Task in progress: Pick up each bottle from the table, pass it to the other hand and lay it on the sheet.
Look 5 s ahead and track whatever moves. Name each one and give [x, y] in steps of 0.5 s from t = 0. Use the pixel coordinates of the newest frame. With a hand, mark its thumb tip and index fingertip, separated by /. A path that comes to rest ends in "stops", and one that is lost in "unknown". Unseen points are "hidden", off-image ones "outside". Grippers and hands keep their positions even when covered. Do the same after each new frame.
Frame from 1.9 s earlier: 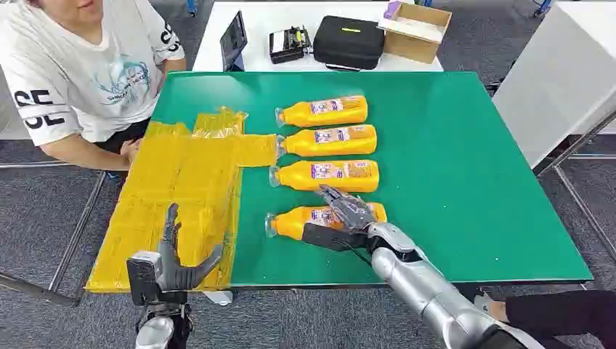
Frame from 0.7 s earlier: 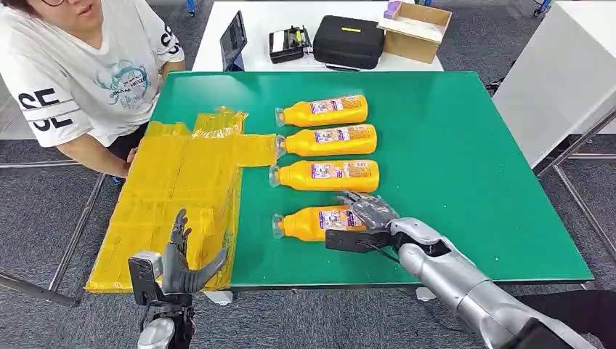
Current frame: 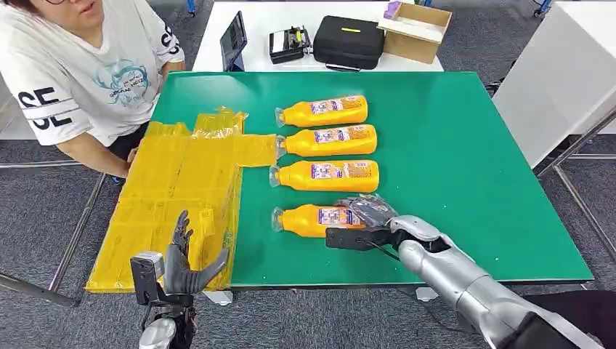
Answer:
orange detergent bottle: [332, 220] [310, 159] [383, 145] [333, 176] [282, 207] [247, 235] [221, 260] [215, 262] [212, 262] [208, 264] [204, 262]
left robot hand: [226, 251]/[185, 211] [216, 256]/[172, 217] [211, 246]/[169, 200] [218, 256]/[186, 202] [224, 266]/[202, 204] [220, 273]/[205, 204] [207, 278]/[199, 202] [228, 280]/[218, 213] [237, 280]/[226, 218] [229, 277]/[215, 231] [224, 272]/[204, 234]
right robot hand: [345, 238]/[336, 202] [317, 196]/[336, 150] [364, 178]/[410, 144] [322, 210]/[359, 172] [280, 243]/[307, 200] [254, 270]/[269, 224] [237, 295]/[241, 246] [236, 298]/[237, 248] [235, 299]/[235, 248] [229, 299]/[228, 248] [225, 294]/[229, 240]

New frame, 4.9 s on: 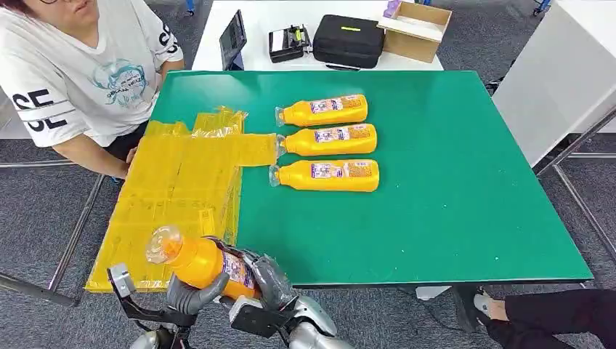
orange detergent bottle: [205, 264] [198, 252] [172, 216] [145, 182] [145, 189] [158, 207] [165, 213] [166, 215] [166, 216] [169, 189] [175, 144]
orange detergent bottle: [327, 175] [327, 175] [327, 175] [327, 175] [327, 175] [327, 175] [331, 177] [335, 198] [339, 223] [340, 234] [339, 234]
left robot hand: [226, 275]/[206, 237] [217, 259]/[196, 222] [194, 225]/[167, 190] [172, 198]/[158, 160] [173, 207]/[171, 168] [181, 222]/[181, 187] [184, 228]/[189, 194] [184, 219]/[177, 183] [184, 205]/[161, 168] [177, 206]/[140, 170] [165, 218]/[117, 184]
right robot hand: [225, 300]/[225, 248] [225, 271]/[244, 208] [282, 245]/[307, 162] [319, 235]/[342, 137] [299, 223]/[334, 137] [264, 223]/[318, 142] [255, 224]/[310, 148] [252, 228]/[302, 154] [247, 233]/[294, 160] [265, 229]/[298, 165] [298, 219]/[311, 169]
human hand on the left: [136, 148]/[132, 164] [136, 148]/[132, 164] [136, 148]/[132, 163] outside [136, 148]/[132, 163] [135, 148]/[132, 162] [135, 152]/[130, 169] [133, 158]/[129, 175] [132, 164]/[127, 180] [132, 162]/[128, 177] [135, 154]/[131, 167]
human hand on the right: outside outside outside outside outside [115, 52]/[110, 65] [241, 160]/[261, 164] [270, 207]/[297, 206] [268, 231]/[294, 228] [241, 209]/[264, 207] [197, 155]/[215, 157]

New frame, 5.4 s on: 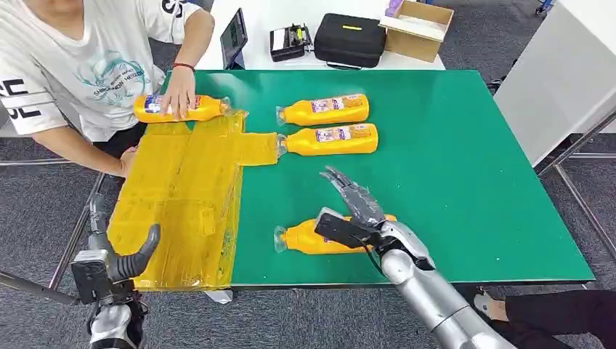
orange detergent bottle: [339, 234] [339, 234] [339, 234] [339, 234] [339, 234] [339, 234] [338, 235] [337, 236] [340, 230] [358, 192] [361, 168]
left robot hand: [156, 227]/[99, 196] [182, 233]/[129, 194] [195, 234]/[148, 192] [198, 235]/[150, 194] [197, 235]/[150, 195] [203, 231]/[156, 193] [207, 231]/[160, 193] [210, 231]/[165, 193] [212, 232]/[167, 193] [210, 235]/[163, 195] [213, 240]/[166, 197]
right robot hand: [324, 212]/[321, 173] [328, 225]/[318, 189] [331, 245]/[317, 205] [352, 248]/[343, 209] [369, 247]/[363, 209] [364, 246]/[359, 205] [362, 248]/[356, 210] [361, 251]/[352, 214] [361, 248]/[355, 213] [363, 223]/[382, 187] [358, 210]/[394, 171]
human hand on the right: [163, 112]/[176, 118] [148, 85]/[153, 94] [142, 85]/[146, 94] outside outside outside outside outside outside outside outside

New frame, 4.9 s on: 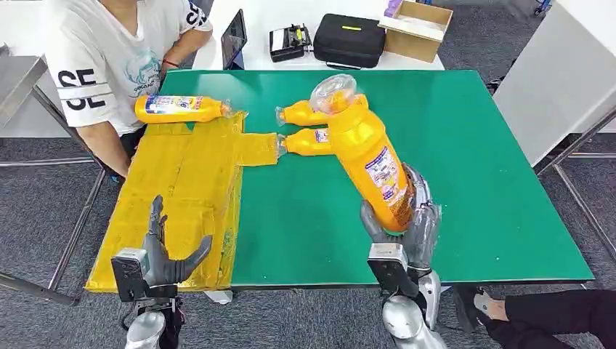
orange detergent bottle: [372, 162] [318, 193] [253, 228] [218, 249] [214, 254] [214, 255] [204, 247] [179, 214] [154, 181] [164, 180] [161, 203]
orange detergent bottle: [329, 141] [329, 141] [329, 141] [329, 141] [329, 141] [329, 141] [329, 141] [329, 141] [329, 141] [344, 152] [350, 209]
left robot hand: [209, 237]/[159, 197] [230, 251]/[197, 197] [243, 262]/[223, 200] [241, 267]/[229, 206] [239, 267]/[230, 213] [239, 268]/[234, 222] [229, 257]/[211, 222] [207, 223]/[168, 201] [185, 188]/[125, 179] [183, 200]/[176, 164] [178, 221]/[181, 184]
right robot hand: [366, 203]/[404, 166] [325, 234]/[351, 192] [272, 266]/[285, 219] [245, 285]/[250, 235] [242, 290]/[245, 239] [241, 292]/[242, 241] [244, 285]/[249, 230] [261, 262]/[280, 199] [277, 239]/[311, 167] [308, 231]/[329, 150] [307, 233]/[320, 153]
human hand on the left: outside outside [134, 155]/[129, 171] [134, 154]/[129, 169] [134, 153]/[129, 169] [134, 153]/[129, 169] [131, 141]/[128, 157] [124, 105]/[127, 121] [117, 69]/[125, 85] [293, 134]/[288, 156] [320, 197]/[313, 221]

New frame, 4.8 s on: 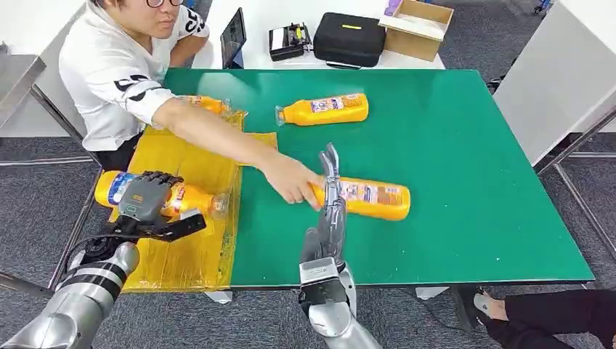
orange detergent bottle: [159, 197] [164, 212] [167, 214] [168, 216] [168, 216] [167, 215] [167, 215] [167, 215] [164, 223] [175, 193] [181, 154]
orange detergent bottle: [354, 197] [343, 227] stops
left robot hand: [176, 216]/[180, 178] [181, 228]/[183, 193] [185, 231]/[191, 192] [190, 240]/[193, 192] [181, 218]/[170, 175] [129, 199]/[88, 174] [133, 220]/[69, 203] [145, 231]/[77, 215] [156, 235]/[94, 215] [164, 236]/[104, 213] [169, 235]/[111, 211]
right robot hand: [311, 231]/[324, 150] [302, 236]/[313, 156] [296, 236]/[305, 160] [272, 240]/[295, 164] [247, 243]/[281, 168] [251, 236]/[272, 167] [286, 230]/[293, 170] [297, 228]/[301, 178] [311, 229]/[311, 183] [325, 240]/[320, 190] [342, 246]/[331, 194]
human hand on the left: [324, 181]/[319, 207] [313, 221]/[304, 241] [208, 58]/[219, 77] outside outside outside outside [158, 188]/[148, 200] [153, 196]/[148, 207] [158, 172]/[154, 185] [163, 136]/[159, 149]

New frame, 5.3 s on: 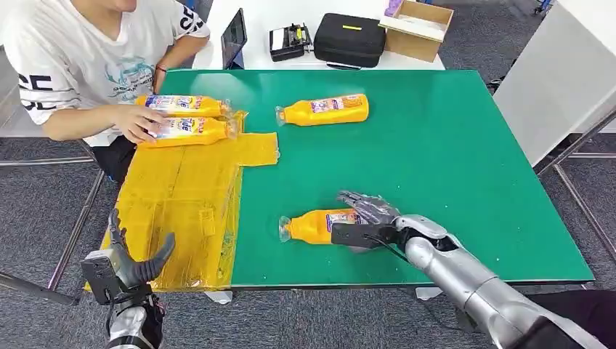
orange detergent bottle: [343, 227] [343, 227] [343, 227] [341, 224] [325, 189] [353, 166] [332, 191] [265, 231] [230, 252] [218, 259] [213, 262]
orange detergent bottle: [323, 111] [323, 111] [323, 111] [323, 111] [323, 111] [323, 111] [323, 111] [323, 111] [323, 111] [327, 133] [336, 187]
left robot hand: [171, 234]/[115, 210] [173, 233]/[119, 211] [181, 233]/[129, 210] [184, 234]/[132, 211] [185, 239]/[135, 214] [198, 241]/[156, 206] [220, 248]/[190, 197] [238, 267]/[219, 207] [245, 277]/[231, 217] [241, 277]/[233, 222] [234, 274]/[230, 227]
right robot hand: [352, 249]/[339, 197] [365, 249]/[347, 200] [362, 247]/[347, 204] [356, 244]/[346, 205] [335, 222]/[347, 181] [344, 206]/[382, 170] [323, 231]/[360, 196] [273, 270]/[292, 225] [250, 290]/[255, 238] [243, 297]/[242, 243] [238, 298]/[238, 244]
human hand on the left: [166, 115]/[161, 127] [124, 143]/[122, 158] [135, 157]/[129, 174] [135, 157]/[129, 174] [135, 156]/[130, 172] [135, 156]/[129, 172] [135, 156]/[129, 173] [135, 156]/[129, 173] [130, 107]/[129, 125] [165, 91]/[167, 110] [263, 174]/[259, 192]

